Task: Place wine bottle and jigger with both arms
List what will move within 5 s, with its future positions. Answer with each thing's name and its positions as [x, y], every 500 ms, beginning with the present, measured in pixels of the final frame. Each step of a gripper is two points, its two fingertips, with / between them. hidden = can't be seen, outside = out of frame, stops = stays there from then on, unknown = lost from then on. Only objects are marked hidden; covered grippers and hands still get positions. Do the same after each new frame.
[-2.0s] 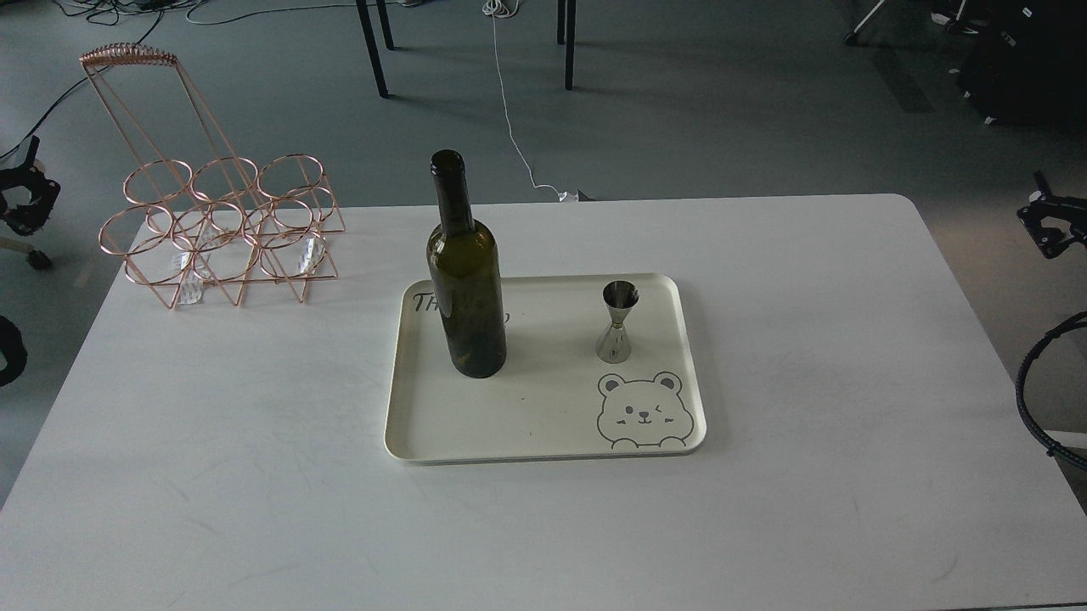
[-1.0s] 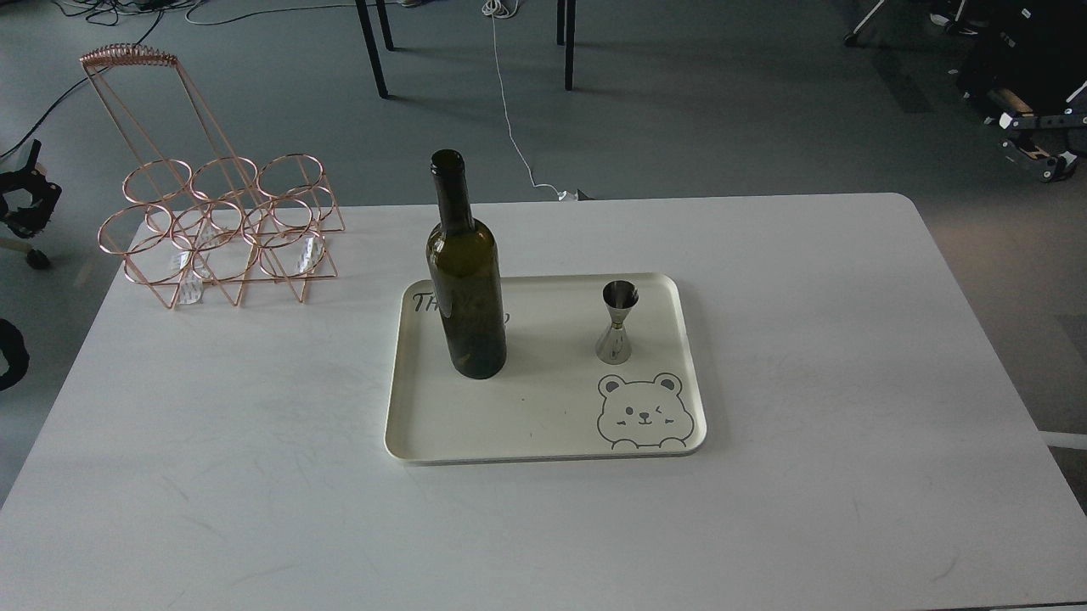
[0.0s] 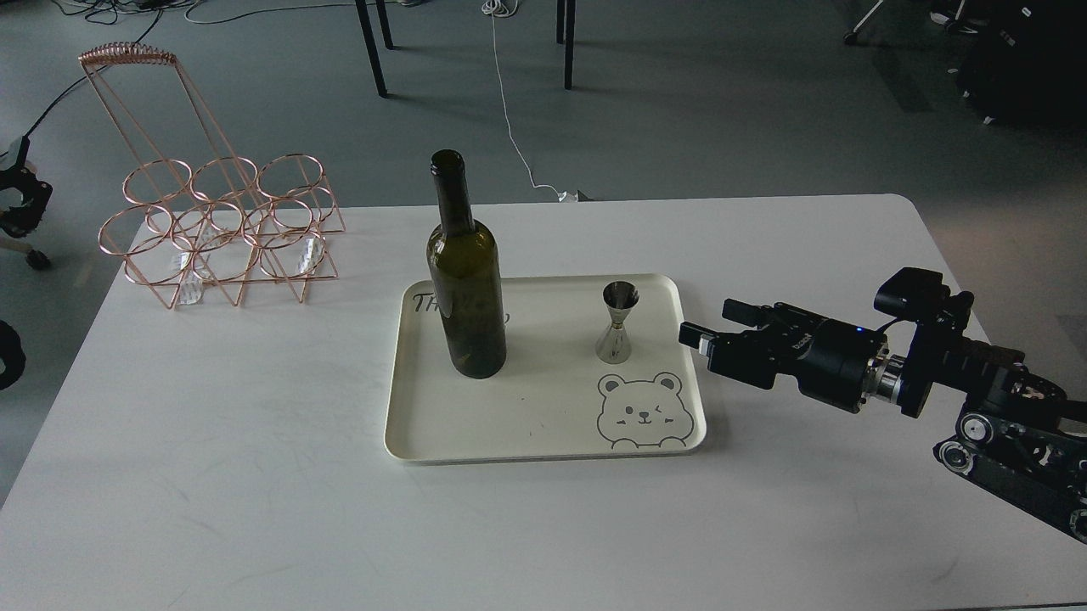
steel jigger: [617, 321] [615, 322] [614, 325] [612, 327] [618, 307] [735, 274] [856, 282] [863, 325] [853, 331] stops
robot's left gripper: outside/[18, 139] outside/[29, 155] outside/[43, 164] outside/[39, 163] stops
robot's right gripper: [682, 332]/[721, 310] [624, 336]/[660, 313] [594, 318]/[625, 298] [598, 328]/[607, 321] [607, 303]/[609, 302] [740, 231]/[743, 230] [875, 275]/[878, 273] [847, 317]/[868, 312] [818, 341]/[867, 327] [897, 343]/[953, 326] [1006, 81]/[1046, 111]

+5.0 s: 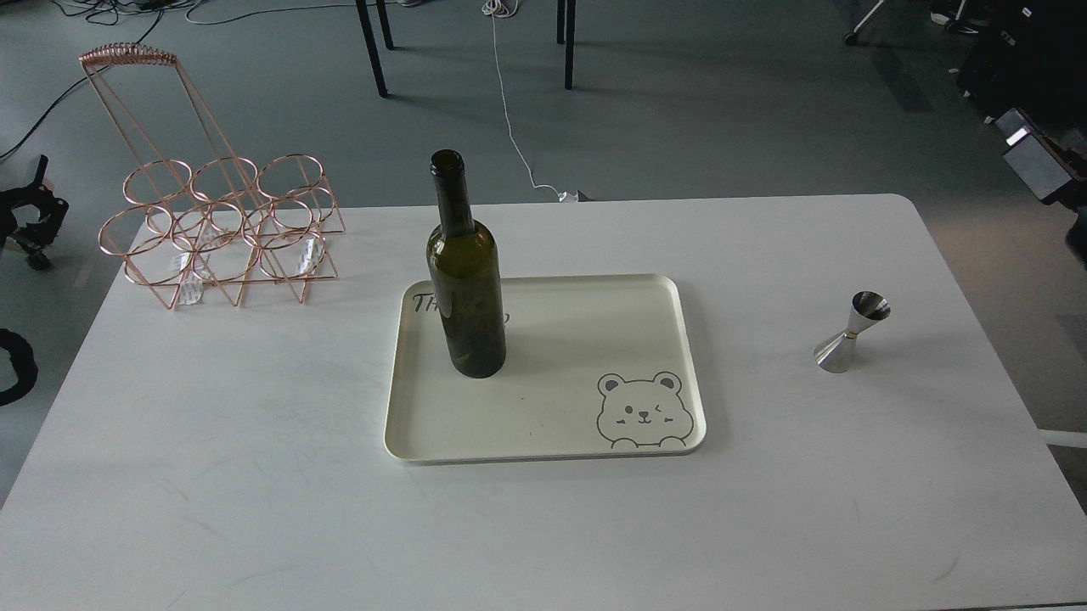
dark green wine bottle: [465, 277] [465, 277] [465, 277] [465, 277] [465, 277] [465, 277] [465, 277] [465, 277] [466, 272] [466, 262] [350, 165]
robot's left gripper: outside/[36, 157] outside/[14, 146] outside/[48, 70] outside/[220, 57] [409, 224]/[369, 201] [443, 263]/[393, 220] [474, 245]/[423, 207] [475, 221]/[443, 199] [473, 204]/[455, 192] [470, 190]/[464, 185] [332, 37]/[324, 31]
robot's right gripper: [1008, 107]/[1056, 129] outside/[1012, 76] outside/[1026, 114] outside/[1047, 119] outside outside outside outside outside stops

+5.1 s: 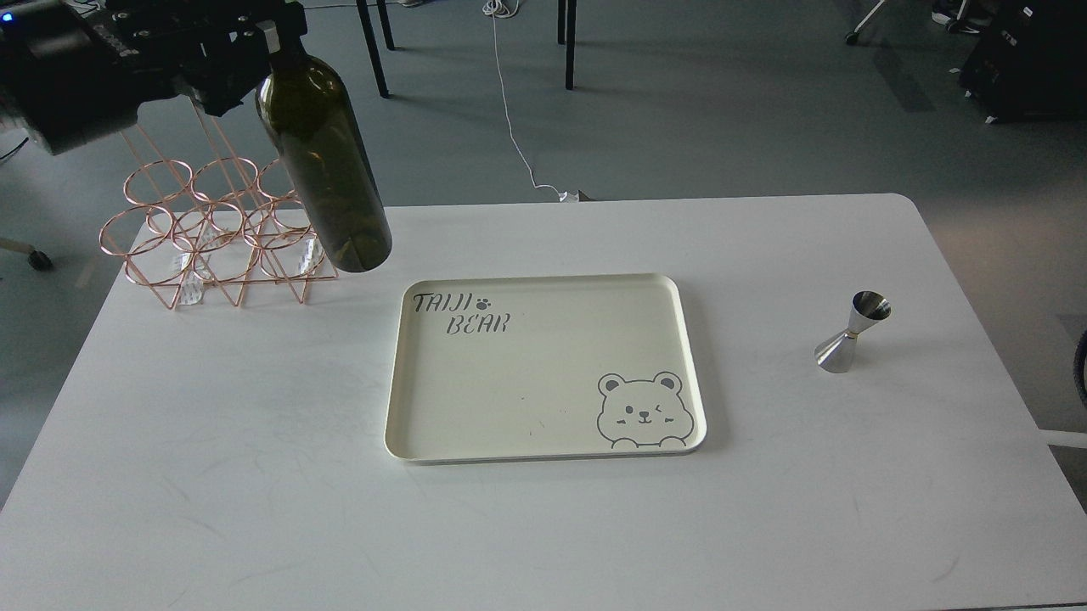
dark green wine bottle: [318, 141] [221, 119] [226, 126] [227, 124] [228, 123] [228, 121] [241, 144] [255, 168] [264, 186] [270, 192] [271, 194]
robot's left gripper: [288, 24]/[280, 19] outside [191, 11]/[183, 9] [199, 4]/[190, 2] [217, 35]/[208, 33] [198, 8]/[189, 5] [216, 36]/[206, 33] [252, 90]/[236, 86] [259, 123]/[207, 109] [262, 123]/[244, 118] [273, 131]/[226, 118]

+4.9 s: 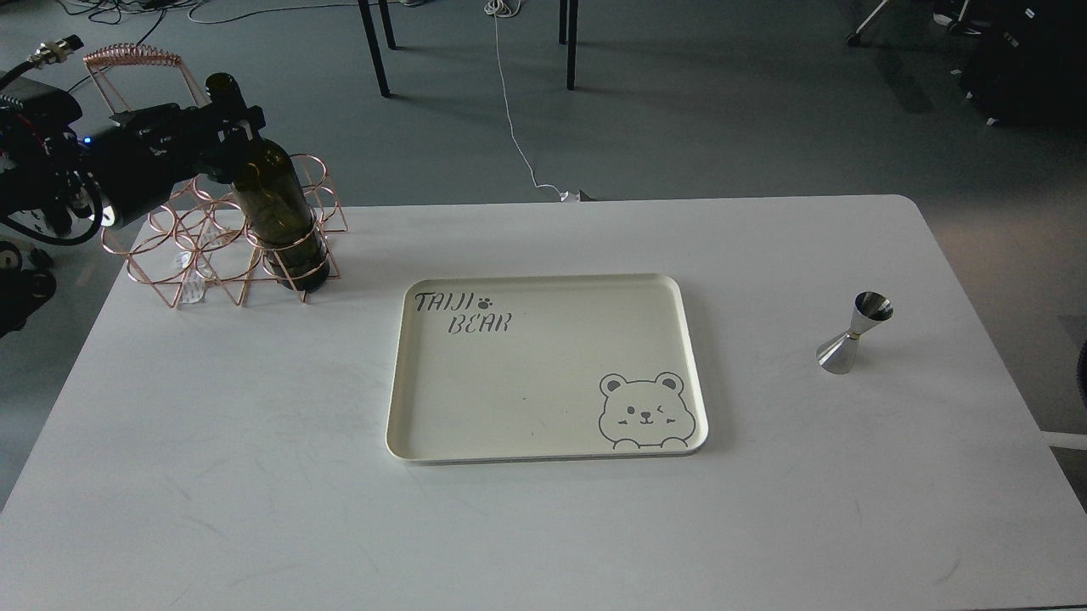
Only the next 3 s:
robot's left gripper: [272, 131]/[228, 119] [262, 117]/[242, 113] [254, 119]/[204, 111] [275, 95]/[219, 86] outside outside outside

